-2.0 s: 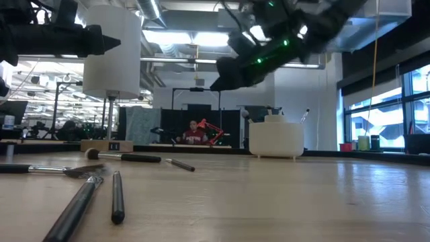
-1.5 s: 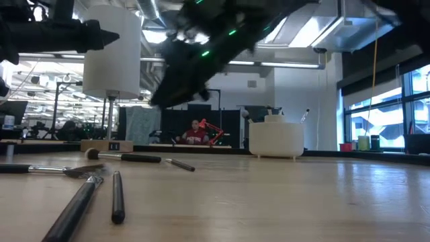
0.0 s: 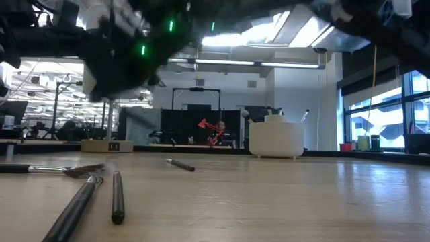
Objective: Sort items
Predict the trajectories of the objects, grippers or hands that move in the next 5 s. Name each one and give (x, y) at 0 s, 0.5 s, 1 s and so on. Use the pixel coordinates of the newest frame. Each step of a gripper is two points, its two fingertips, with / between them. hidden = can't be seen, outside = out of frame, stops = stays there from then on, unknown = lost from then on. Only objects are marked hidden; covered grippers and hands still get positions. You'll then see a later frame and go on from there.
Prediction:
round-headed black makeup brush: (134, 116) (190, 82) (233, 96) (247, 111) (252, 122) (257, 131) stops
robot's left gripper: (118, 45)/(122, 45) (120, 49)/(123, 49) (119, 47)/(122, 47) (119, 48)/(122, 48) (119, 48)/(122, 48) (119, 50)/(122, 49) (127, 59)/(129, 59) (135, 76)/(134, 74) (115, 123)/(106, 119) (120, 137)/(97, 131) (120, 149)/(98, 148)
robot's right gripper: (98, 96)/(98, 96) (174, 58)/(174, 58) (223, 79)/(223, 79) (228, 86)/(229, 86) (231, 96)/(233, 95) (232, 95)/(235, 93) (239, 68)/(242, 67) (239, 64)/(240, 65) (259, 82)/(259, 82) (264, 88)/(264, 89) (295, 56)/(294, 57)

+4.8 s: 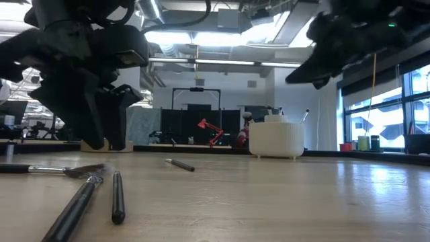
fan makeup brush: (46, 169) (46, 169) (47, 169) (48, 169) (95, 126) (221, 62) (254, 68) (260, 88) (266, 97) (269, 116) (275, 130)
robot's left gripper: (121, 148)/(99, 148) (111, 148)/(87, 141) (112, 150)/(96, 145) (99, 177)/(85, 177) (128, 128)/(128, 127) (263, 24)/(263, 24) (262, 41)/(262, 41) (258, 68)/(259, 68) (266, 66)/(266, 66) (270, 87)/(273, 87) (274, 84)/(283, 87)
robot's right gripper: (286, 79)/(285, 80) (315, 43)/(314, 44) (313, 54)/(311, 57) (310, 62)/(310, 62) (310, 73)/(310, 73) (312, 74)/(312, 75) (318, 94)/(318, 94) (323, 96)/(323, 97) (323, 99)/(323, 99) (324, 102)/(324, 102) (327, 110)/(327, 111)

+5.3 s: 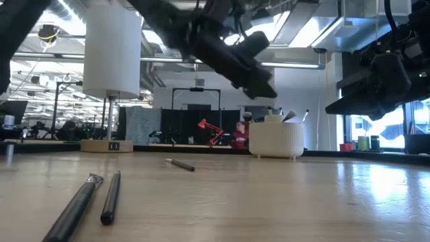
small thin black makeup brush: (180, 165) (180, 165) (180, 165) (180, 165) (188, 160) (200, 152) (215, 144) (236, 159) (241, 160) stops
robot's left gripper: (271, 91)/(276, 96) (201, 139)/(195, 139) (181, 154)/(169, 158) (178, 160)/(166, 164) (173, 166)/(172, 167) (184, 156)/(183, 157) (202, 134)/(201, 135) (223, 118)/(222, 119) (224, 136)/(223, 139) (213, 145)/(206, 150) (213, 150)/(208, 153)

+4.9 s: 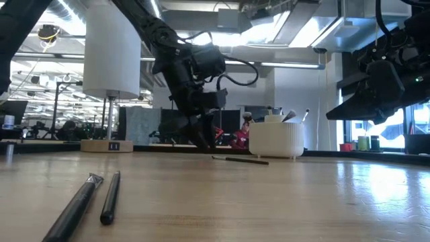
small thin black makeup brush: (241, 160) (241, 160) (241, 160) (244, 160) (249, 151) (250, 131) (251, 111) (252, 107) (255, 117) (260, 129) (260, 129)
robot's left gripper: (214, 149)/(208, 154) (215, 149)/(211, 152) (216, 163)/(211, 166) (213, 162)/(212, 162) (224, 139)/(224, 139) (244, 84)/(244, 84) (239, 79)/(239, 79) (236, 85)/(235, 85) (239, 95)/(236, 97) (246, 72)/(242, 81) (199, 104)/(189, 102)

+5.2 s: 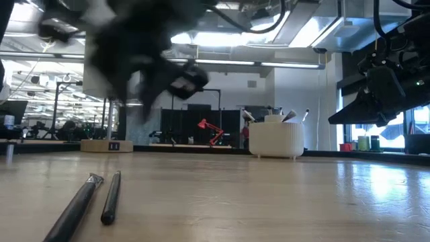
flat black makeup brush with wrapped tip: (75, 208) (75, 208) (89, 190) (89, 185) (83, 187) stops
robot's left gripper: (145, 120)/(129, 115) (116, 161)/(88, 163) (116, 173)/(88, 178) (143, 166)/(127, 172) (162, 156)/(129, 169) (181, 167)/(147, 181) (166, 183)/(152, 189) (170, 183)/(163, 186) (164, 155)/(164, 155) (179, 148)/(158, 156) (184, 166)/(159, 178)

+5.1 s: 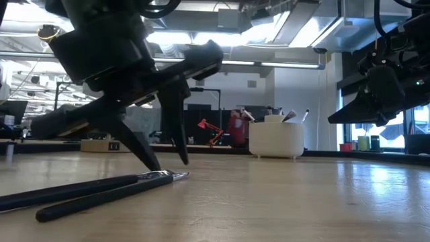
flat black makeup brush with wrapped tip: (83, 188) (87, 188) (156, 140) (227, 90) (249, 85) (255, 98) (258, 113) (260, 126) stops
slim black detail brush: (112, 195) (112, 195) (141, 199) (195, 207) (236, 211) (267, 213) (266, 213) (258, 213) (258, 213) (263, 213) (263, 213)
robot's left gripper: (186, 166)/(163, 177) (171, 186)/(164, 189) (198, 142)/(198, 142) (224, 94)/(223, 94) (230, 64)/(230, 64) (241, 81)/(241, 81) (246, 92)/(246, 92) (249, 91)/(248, 92) (254, 85)/(250, 92) (271, 76)/(269, 84) (255, 101)/(257, 102)
robot's right gripper: (330, 120)/(330, 120) (330, 120)/(330, 120) (330, 120)/(330, 120) (330, 120)/(330, 121) (330, 121)/(331, 121) (330, 120)/(330, 120) (332, 124)/(332, 124) (332, 124)/(333, 124) (333, 125)/(333, 125) (334, 129)/(334, 129) (334, 129)/(335, 129)

